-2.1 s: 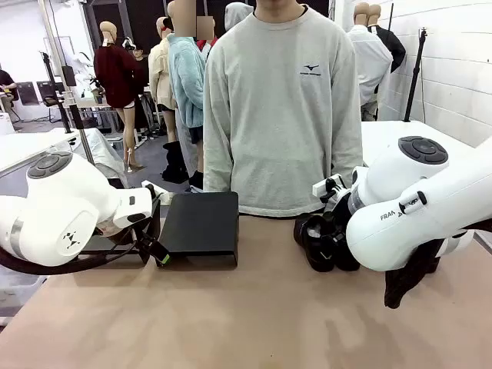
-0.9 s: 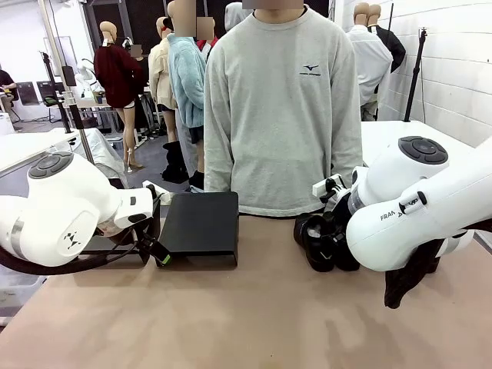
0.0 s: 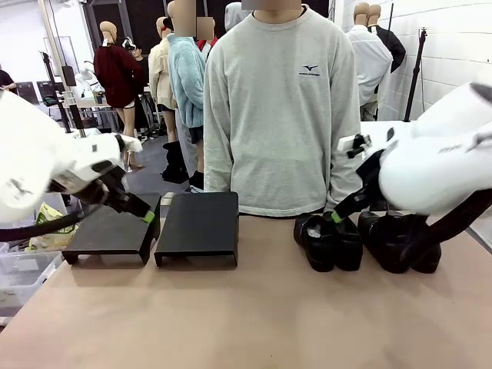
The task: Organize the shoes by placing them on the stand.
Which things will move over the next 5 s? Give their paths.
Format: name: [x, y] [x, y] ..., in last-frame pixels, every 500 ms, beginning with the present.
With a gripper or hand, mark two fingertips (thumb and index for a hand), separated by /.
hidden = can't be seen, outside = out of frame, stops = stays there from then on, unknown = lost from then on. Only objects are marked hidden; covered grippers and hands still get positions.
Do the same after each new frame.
black loafer with paper stuffing: [315, 242] [315, 242] [315, 242] [313, 240] [311, 237] [303, 214] [294, 185] [289, 174] [290, 165] [287, 169] [286, 170]
hand on the right: [325, 215]/[329, 224] [322, 207]/[323, 215] [319, 199]/[318, 206] [310, 200]/[312, 208] [299, 204]/[306, 211] [292, 184]/[301, 192] [286, 158]/[295, 168] [293, 150]/[291, 164] [297, 147]/[292, 161] [294, 149]/[289, 164] [297, 148]/[292, 168]
robot's left gripper: [151, 221]/[126, 211] [115, 212]/[95, 206] [103, 202]/[83, 194] stops
robot's right gripper: [361, 206]/[335, 219] [388, 197]/[368, 202] [393, 194]/[373, 197] [395, 196]/[374, 199] [397, 196]/[376, 199] [397, 196]/[376, 200] [397, 196]/[376, 200] [397, 196]/[376, 200] [405, 192]/[381, 193] [418, 202]/[388, 201] [407, 214]/[377, 215]

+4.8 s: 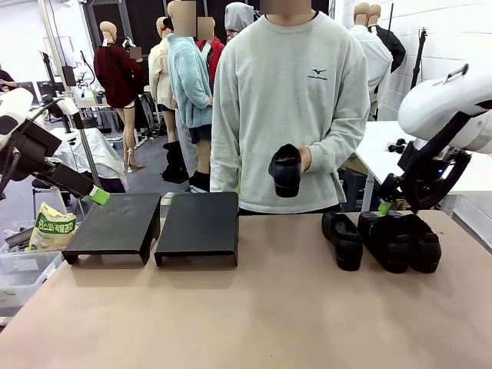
black loafer with paper stuffing: [285, 171] [287, 168] [290, 166] [290, 161] [289, 159] [298, 161] [299, 162] [294, 161] [293, 164] [293, 160] [288, 152]
black leather loafer: [384, 241] [384, 241] [384, 241] [384, 241] [384, 241] [384, 241] [384, 241] [384, 241] [384, 223] [393, 199] [394, 202]
red-brown shoe brush: hidden [244, 170] [259, 147] [274, 131] [279, 128] [285, 131] [284, 125] [278, 128] [288, 138] [284, 125] [283, 129]
hand on the left: outside [252, 165]/[244, 180] [269, 133]/[262, 147] [289, 115]/[283, 124] [295, 115]/[289, 124] [301, 122]/[296, 132] [294, 116]/[293, 128] [290, 117]/[286, 128] [303, 131]/[299, 139] [291, 118]/[291, 128] [301, 124]/[299, 132]
hand on the right: [293, 150]/[288, 166] [303, 144]/[299, 171] [303, 147]/[298, 167] [303, 148]/[296, 163] [303, 147]/[295, 161] [307, 147]/[287, 161] [312, 148]/[280, 161] [311, 148]/[278, 161] [309, 148]/[283, 162] [309, 148]/[282, 161] [305, 142]/[294, 157]
robot's right gripper: [413, 213]/[383, 212] [403, 212]/[375, 214] [388, 214]/[368, 216] [393, 228]/[371, 230] [395, 236]/[374, 238] [394, 240]/[373, 243] [384, 243]/[374, 244] [378, 244]/[377, 244] [377, 223]/[376, 223] [381, 200]/[379, 200] [382, 205]/[381, 205]

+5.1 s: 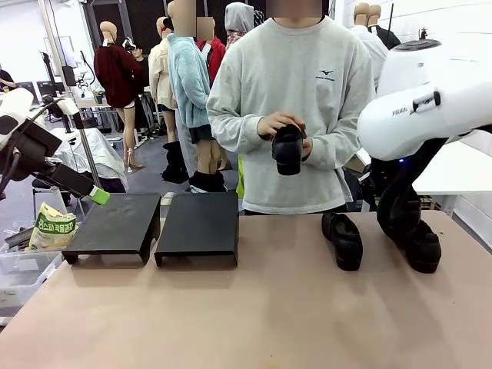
black leather loafer: [394, 202] [356, 229] [292, 266] [290, 287] [288, 303] stops
red-brown shoe brush: [283, 129] [280, 123] hidden [274, 128] [276, 131] [272, 130] hidden hidden hidden [274, 128] [283, 127]
hand on the left: [304, 125]/[301, 133] [286, 113]/[287, 126] [281, 118]/[282, 130] [273, 114]/[278, 129] [279, 120]/[280, 134] [268, 116]/[274, 133] [268, 126]/[272, 140] [266, 125]/[270, 139] [264, 136]/[264, 155] [275, 120]/[281, 131] [285, 113]/[295, 126]
robot's left gripper: [105, 202]/[84, 194] [105, 202]/[84, 194] [105, 202]/[84, 194] [105, 202]/[84, 194] [105, 202]/[84, 194] [105, 202]/[84, 194] [105, 202]/[84, 194] [105, 202]/[84, 194] [105, 202]/[84, 194] [154, 216]/[127, 206] [198, 275]/[163, 272]
robot's right gripper: [381, 206]/[379, 206] [339, 233]/[337, 233] [277, 268]/[276, 268] [276, 289]/[274, 289] [276, 306]/[267, 307] [287, 297]/[256, 299] [291, 290]/[251, 294] [292, 281]/[252, 286] [317, 235]/[274, 240] [416, 256]/[368, 254] [439, 267]/[389, 264]

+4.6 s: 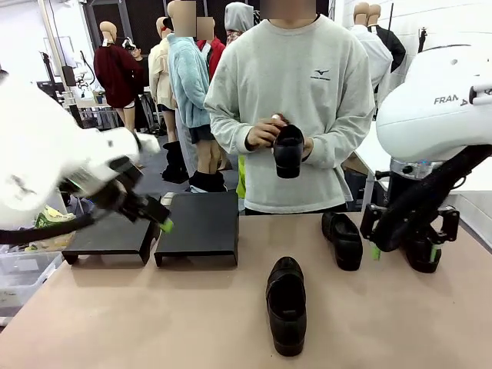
black leather loafer: [287, 306] [287, 306] [287, 306] [287, 306] [287, 306] [287, 306] [287, 306] [287, 306] [286, 308] [275, 293] [217, 242]
red-brown shoe brush: [274, 128] [285, 126] [295, 124] [301, 127] [304, 117] [304, 136] [302, 120] [308, 126] [302, 125] [294, 109] [284, 90]
hand on the left: [278, 117]/[284, 126] [287, 112]/[298, 126] [297, 107]/[311, 126] [302, 107]/[313, 127] [309, 106]/[317, 121] [307, 115]/[316, 136] [309, 109]/[313, 126] [313, 111]/[319, 129] [308, 113]/[311, 130] [296, 97]/[302, 110] [280, 79]/[287, 92]
hand on the right: [304, 141]/[297, 157] [305, 141]/[298, 157] [306, 142]/[299, 157] [308, 142]/[299, 158] [308, 142]/[301, 159] [308, 141]/[301, 158] [309, 140]/[296, 157] [310, 142]/[277, 155] stops
robot's left gripper: [166, 227]/[137, 218] [202, 273]/[166, 271] [212, 276]/[175, 273] [258, 289]/[220, 289] [277, 283]/[238, 287] [280, 295]/[241, 301] [287, 309]/[251, 312] [280, 314]/[262, 315] [271, 317]/[269, 317] [269, 317]/[267, 317] [195, 244]/[193, 244]
robot's right gripper: [425, 259]/[376, 257] [441, 268]/[390, 265] stops

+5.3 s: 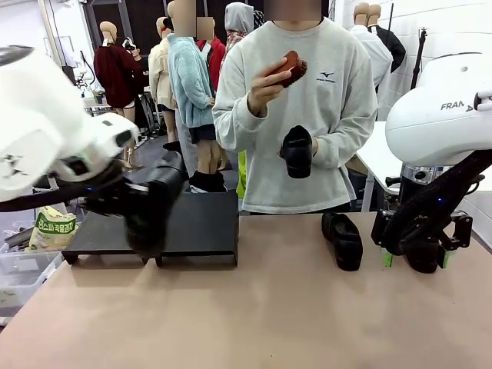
black leather loafer: [155, 204] [115, 185] [112, 183] [90, 189] [72, 194] [77, 197] [82, 200] [85, 204] [88, 207] [90, 211] [91, 211]
red-brown shoe brush: [287, 72] [273, 195] [272, 102] [269, 138] [268, 167] [281, 174] [293, 180] [295, 182] [291, 182] [286, 182] [307, 184]
hand on the left: [285, 59]/[291, 74] [276, 188]/[274, 203] [270, 95]/[272, 108] [269, 130]/[267, 142] [270, 159]/[266, 172] [279, 167]/[280, 180] [288, 175]/[294, 188] [289, 179]/[297, 192] [285, 179]/[292, 194] [280, 180]/[287, 195] [306, 185]/[313, 197]
robot's left gripper: [133, 220]/[131, 221] [95, 203]/[93, 203] [92, 201]/[90, 201] [45, 198]/[43, 199] [54, 208]/[52, 208] [57, 210]/[55, 210] [61, 213]/[59, 213] [71, 215]/[69, 215] [71, 218]/[70, 218] [75, 222]/[73, 223] [76, 222]/[75, 223]

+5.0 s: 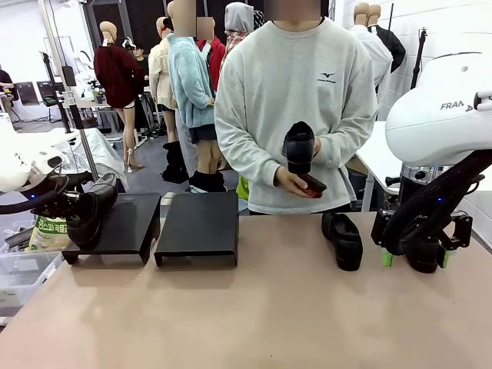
black loafer with paper stuffing: [299, 148] [299, 149] [297, 148] [298, 154] [299, 163] [298, 173] [296, 188] [297, 221] [299, 233] [300, 240] [300, 241]
red-brown shoe brush: [307, 184] [242, 160] [308, 180] [273, 169] [247, 161] [241, 160] [245, 160] [254, 159] [260, 158] [264, 158] [267, 158]
hand on the left: [306, 185]/[313, 197] [256, 161]/[248, 175] [305, 181]/[314, 191] [266, 166]/[278, 182] [237, 157]/[250, 175] [231, 156]/[244, 174] [235, 156]/[248, 174] [244, 154]/[257, 173] [250, 154]/[260, 171] [254, 154]/[263, 170] [257, 154]/[267, 170]
hand on the right: [315, 138]/[284, 151] [315, 139]/[285, 153] [314, 139]/[287, 154] [315, 143]/[290, 157] [314, 147]/[298, 162] [306, 148]/[306, 164] [295, 160]/[305, 176] [292, 194]/[309, 207] [294, 207]/[309, 216] [295, 214]/[309, 221] outside
robot's left gripper: [76, 222]/[75, 223] [79, 222]/[73, 224] [84, 211]/[63, 217] [80, 188]/[48, 197] [82, 191]/[51, 200] [82, 191]/[51, 200] [98, 206]/[63, 212] [107, 262]/[69, 273] [111, 261]/[73, 274] stops
robot's right gripper: [439, 266]/[389, 264] [439, 266]/[389, 264] [439, 266]/[389, 264] [439, 266]/[389, 264] [439, 266]/[389, 264] [439, 266]/[389, 264] [439, 266]/[389, 263] [439, 266]/[389, 263] [439, 266]/[389, 263] [453, 244]/[406, 238] [462, 225]/[421, 219]

